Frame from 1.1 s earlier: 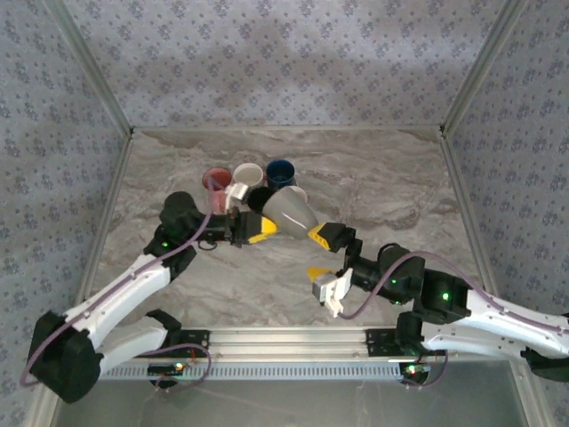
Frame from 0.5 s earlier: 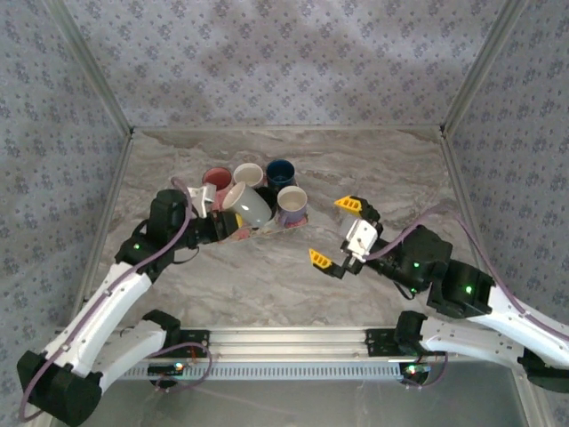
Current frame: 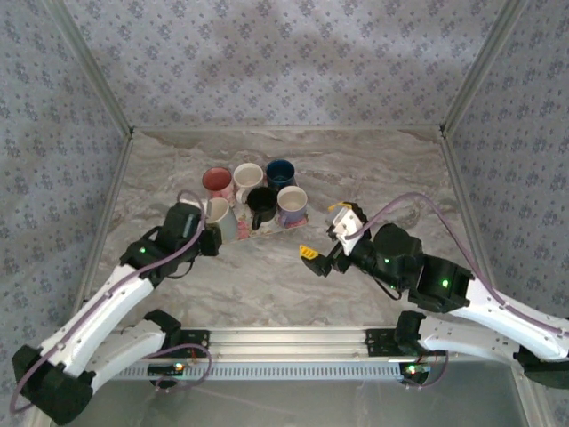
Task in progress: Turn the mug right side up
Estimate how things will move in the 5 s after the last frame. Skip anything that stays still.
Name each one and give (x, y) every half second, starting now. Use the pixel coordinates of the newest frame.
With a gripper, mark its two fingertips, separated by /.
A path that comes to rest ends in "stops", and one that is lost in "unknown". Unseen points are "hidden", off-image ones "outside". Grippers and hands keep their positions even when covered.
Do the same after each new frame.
robot's left gripper: (214, 234)/(217, 234) (218, 235)/(222, 235) (226, 228)/(230, 228) (226, 225)/(229, 226) (219, 226)/(230, 227) (214, 225)/(232, 226) (193, 193)/(228, 194) (144, 205)/(174, 195) (156, 217)/(186, 211) (157, 209)/(187, 204) (157, 209)/(187, 204)
robot's right gripper: (302, 245)/(329, 212) (297, 254)/(323, 225) (295, 258)/(320, 230) (299, 258)/(325, 230) (301, 256)/(327, 228) (302, 255)/(329, 227) (299, 224)/(332, 199) (363, 165)/(399, 169) (385, 197)/(417, 200) (386, 203)/(417, 207) (386, 203)/(417, 207)

